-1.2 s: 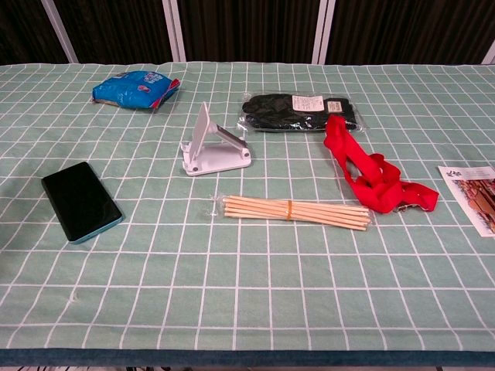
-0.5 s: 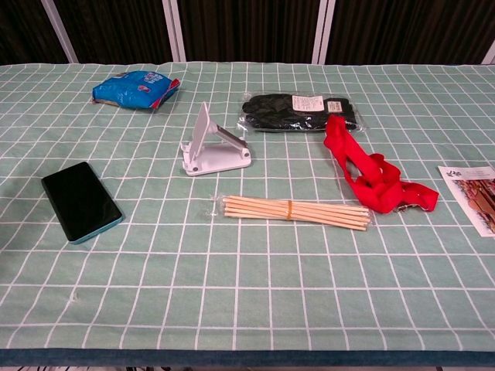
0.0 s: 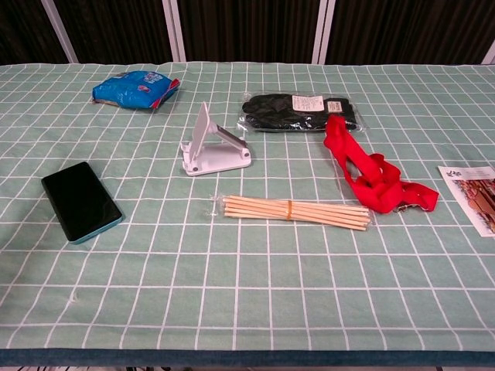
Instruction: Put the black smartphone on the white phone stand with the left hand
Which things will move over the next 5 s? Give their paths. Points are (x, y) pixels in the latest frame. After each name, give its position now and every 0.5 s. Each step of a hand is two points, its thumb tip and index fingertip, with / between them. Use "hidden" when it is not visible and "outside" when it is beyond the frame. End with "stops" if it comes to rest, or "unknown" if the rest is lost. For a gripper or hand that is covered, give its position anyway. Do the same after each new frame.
black smartphone: (81, 202) (81, 202) (81, 202) (81, 202) (81, 202) (80, 202) (80, 203) (80, 194) (86, 173) (125, 130) (172, 104)
left robot hand: outside (5, 181)/(67, 133) (26, 209)/(93, 165) (36, 218)/(99, 179) (47, 223)/(108, 186) (54, 225)/(111, 188) (57, 224)/(109, 190) (58, 213)/(108, 180) (65, 192)/(111, 157) (113, 151)/(142, 114) (173, 124)/(182, 92)

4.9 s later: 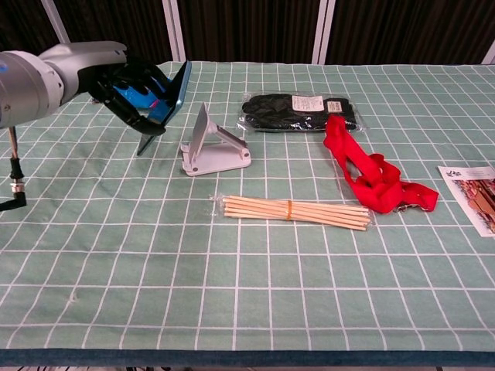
black smartphone: (165, 109) (187, 100) (200, 102) (195, 106) (197, 110) (196, 112) (194, 112) (194, 112) (201, 110) (205, 110) (205, 110)
left robot hand: (163, 131)/(177, 97) (192, 115)/(193, 86) (207, 110)/(203, 85) (201, 111)/(197, 89) (202, 114)/(197, 94) (202, 117)/(196, 97) (200, 117)/(194, 97) (200, 116)/(194, 96) (196, 118)/(192, 94) (194, 119)/(190, 90) (157, 120)/(157, 74)

